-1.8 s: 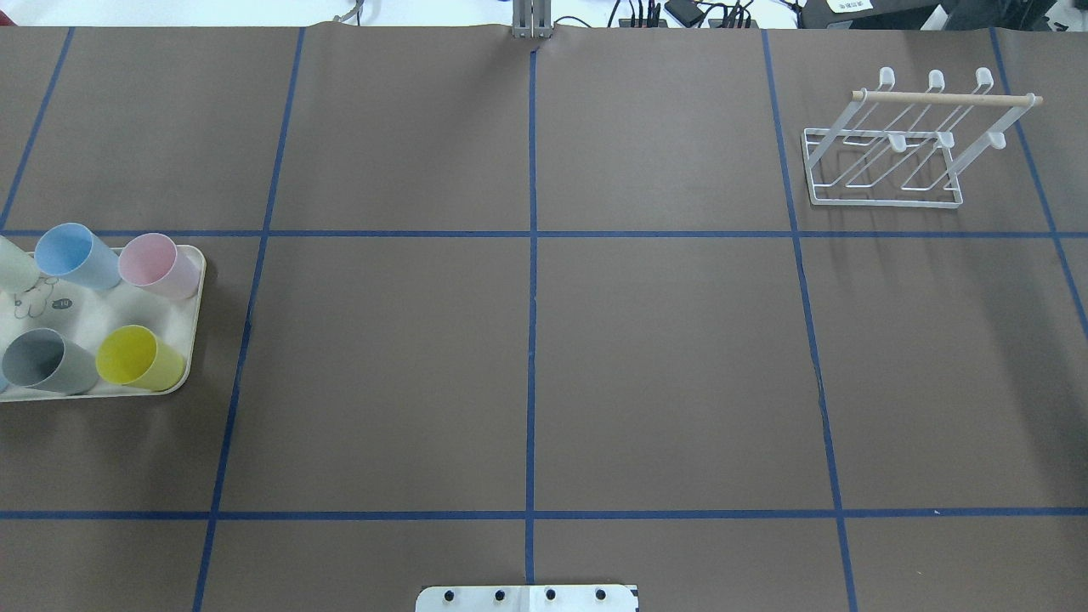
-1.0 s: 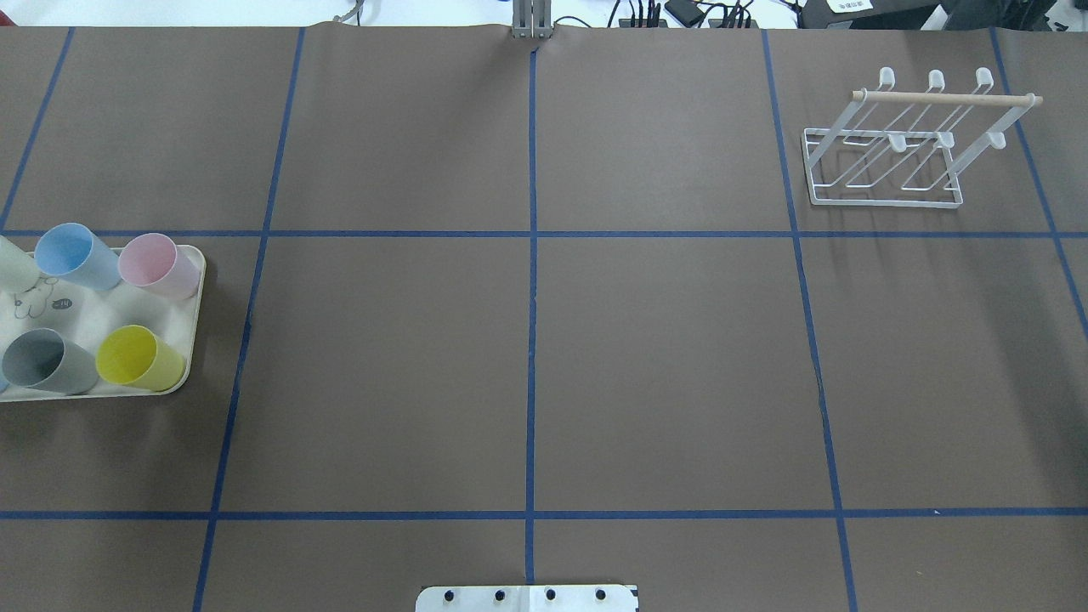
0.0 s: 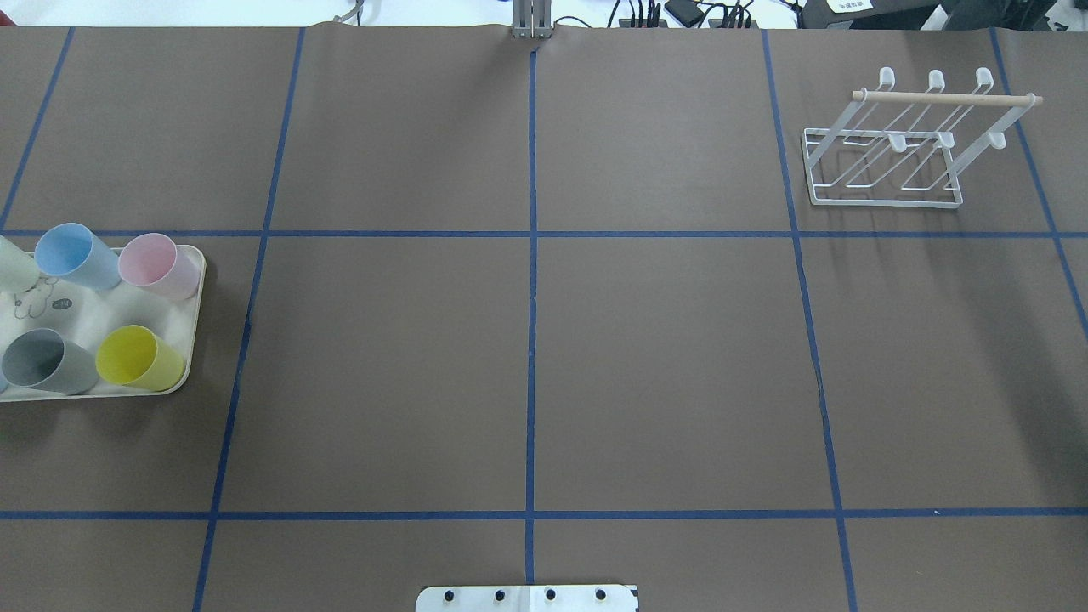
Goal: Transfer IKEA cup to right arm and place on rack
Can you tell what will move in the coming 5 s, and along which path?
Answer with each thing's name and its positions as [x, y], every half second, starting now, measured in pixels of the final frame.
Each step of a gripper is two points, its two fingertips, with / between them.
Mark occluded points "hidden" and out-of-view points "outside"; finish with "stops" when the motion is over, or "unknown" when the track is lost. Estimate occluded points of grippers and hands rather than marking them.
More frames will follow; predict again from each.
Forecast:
robot's right gripper: outside outside outside [1072, 177]/outside stops

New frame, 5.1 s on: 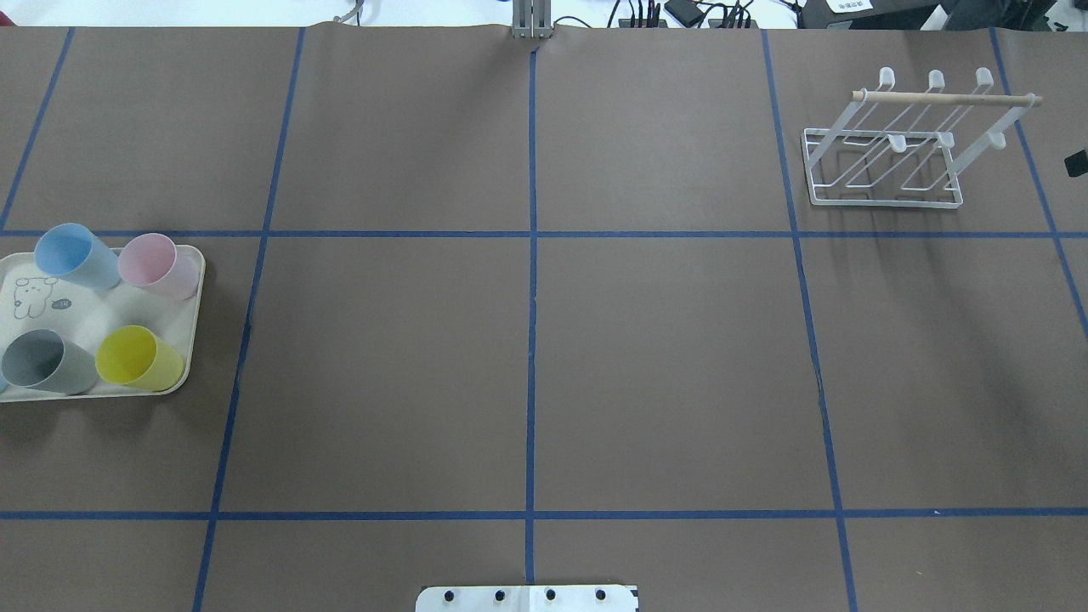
white cup: hidden [41, 3] [227, 23] [364, 43] [440, 41] [458, 30] [469, 24] [478, 30] [494, 38] [514, 44] [523, 55]
robot's left gripper: outside outside [200, 37]/[201, 35] [370, 85]/[370, 84] [431, 81]/[430, 79] [457, 62]/[457, 60] [464, 61]/[464, 59] [474, 68]/[473, 66] [493, 82]/[492, 80] [512, 86]/[511, 84] [523, 96]/[522, 94]
robot's right gripper: [1068, 170]/outside [1038, 116]/outside [942, 44]/[1009, 63] outside/[861, 40] outside/[712, 59] outside/[613, 67] outside/[602, 81] [559, 16]/[587, 95] [546, 9]/[569, 90] stops

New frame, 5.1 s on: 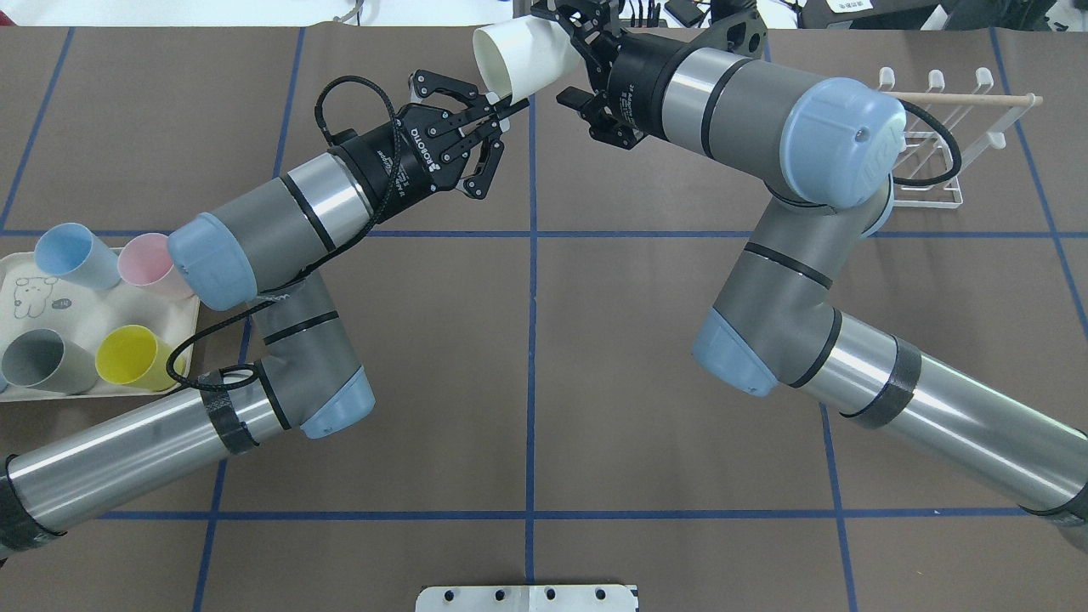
white cup: [525, 58] [535, 57] [570, 35] [606, 13] [690, 3] [826, 5] [962, 7] [1040, 25] [1055, 54] [1053, 73] [1050, 91]
robot's left gripper: [525, 98]/[524, 96] [533, 101]/[531, 99] [532, 110]/[529, 101] [532, 148]/[498, 71] [518, 130]/[488, 47] [455, 116]/[450, 40] [381, 108]/[389, 45] [347, 101]/[359, 41] stops
robot's right gripper: [540, 12]/[563, 92] [531, 9]/[556, 89] [531, 18]/[549, 77] outside/[580, 44] outside outside outside [1020, 2]/[1076, 1] [1029, 40]/[1085, 39] [1028, 65]/[1084, 62] [1028, 77]/[1085, 73]

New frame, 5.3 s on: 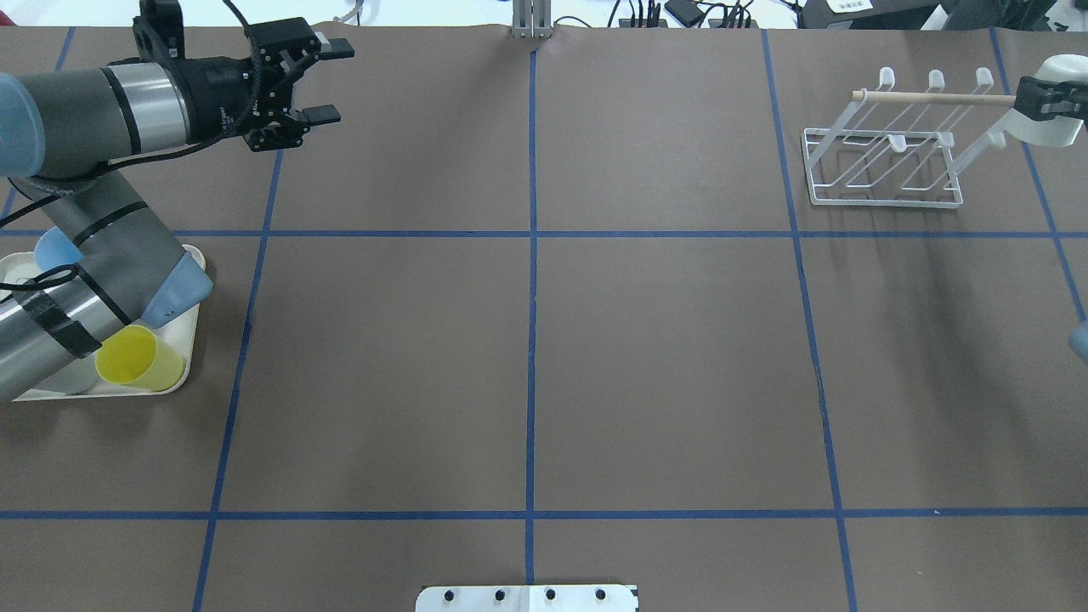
white cup: [1049, 100] [1043, 108] [1038, 112] [1035, 113] [1033, 115] [1031, 119] [1029, 122] [1027, 124] [998, 147] [977, 163] [977, 163]
robot's left gripper: [339, 110]/[352, 52] [337, 114]/[349, 55] [337, 115]/[349, 56] [337, 115]/[350, 57] [337, 115]/[349, 57] [336, 115]/[349, 57] [336, 115]/[349, 57] [336, 115]/[348, 57] [336, 115]/[348, 56] [336, 115]/[348, 56] [282, 91]/[295, 32]
robot's right gripper: [1024, 85]/[1082, 81] [1016, 94]/[1074, 89] [1008, 97]/[1064, 92] [1005, 98]/[1061, 92] [1004, 101]/[1059, 95] [1001, 106]/[1056, 101] [1000, 108]/[1055, 102] [996, 111]/[1051, 105] [990, 116]/[1063, 108] [987, 110]/[1062, 103] [987, 83]/[1057, 83]

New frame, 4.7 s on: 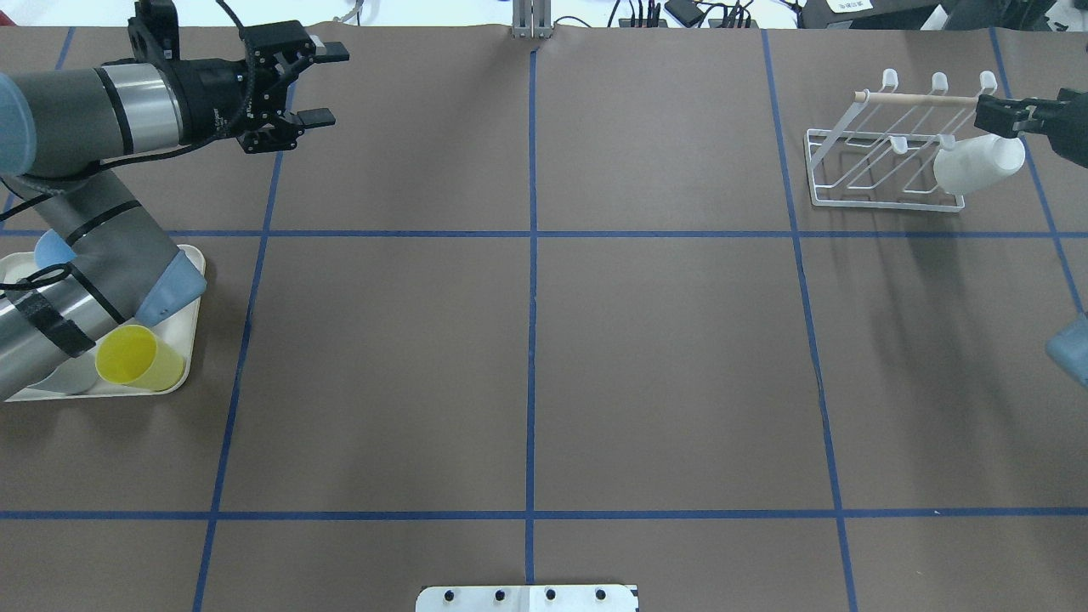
robot's left gripper: [332, 112]/[344, 53] [225, 82]/[239, 28] [59, 80]/[84, 50] outside/[24, 111] outside/[2, 137] outside/[38, 208] outside/[56, 233] [18, 232]/[75, 250] [41, 241]/[70, 250] [56, 245]/[64, 247] [52, 241]/[53, 241]
robot's right gripper: [983, 102]/[1056, 96] [989, 71]/[1057, 77] [953, 48]/[1003, 81] [882, 30]/[920, 83] [826, 34]/[861, 94] [793, 36]/[826, 99] [774, 42]/[807, 104] stops

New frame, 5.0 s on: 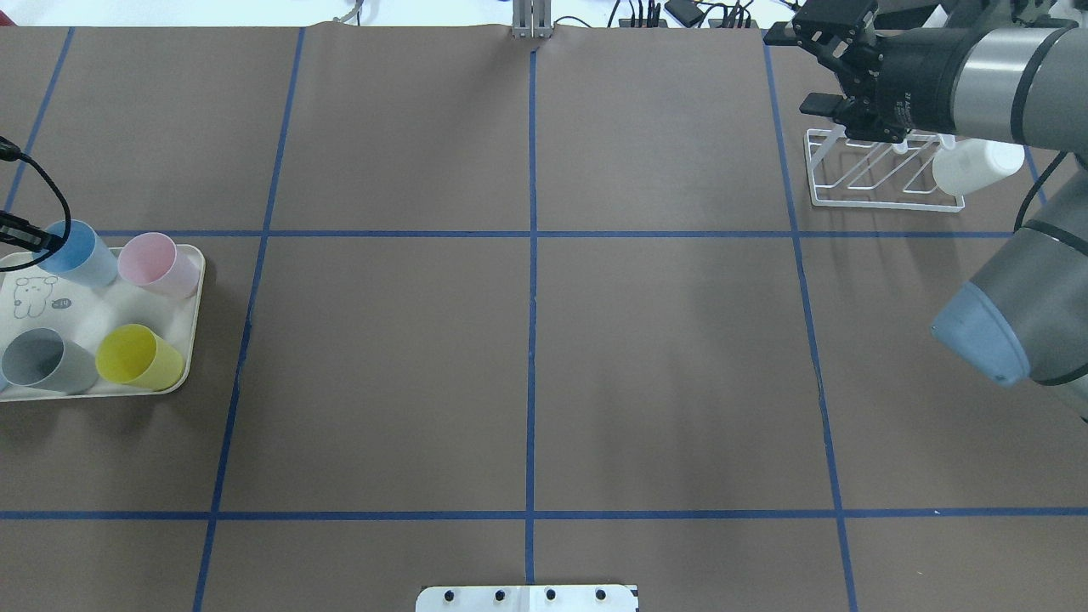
light blue cup: [78, 253] [56, 181] [52, 103] [162, 49] [285, 51] [400, 47] [477, 40] [493, 36] [523, 56] [535, 59] [543, 69]
robot's left gripper: [53, 242]/[55, 242] outside/[1, 188] [19, 93]/[22, 93] [117, 41]/[119, 40] [265, 77]/[266, 75] [405, 83]/[405, 80] [475, 81]/[475, 79] [492, 78]/[491, 76] [522, 97]/[521, 94] [534, 100]/[533, 97] [540, 109]/[539, 107]
robot's right gripper: [770, 38]/[803, 101] [769, 39]/[802, 102] [768, 40]/[801, 103] [768, 37]/[801, 101] [768, 29]/[797, 97] [742, 16]/[763, 93] [669, 32]/[682, 114] [599, 60]/[613, 138] [574, 61]/[591, 138] [571, 60]/[588, 136] [578, 54]/[594, 130]

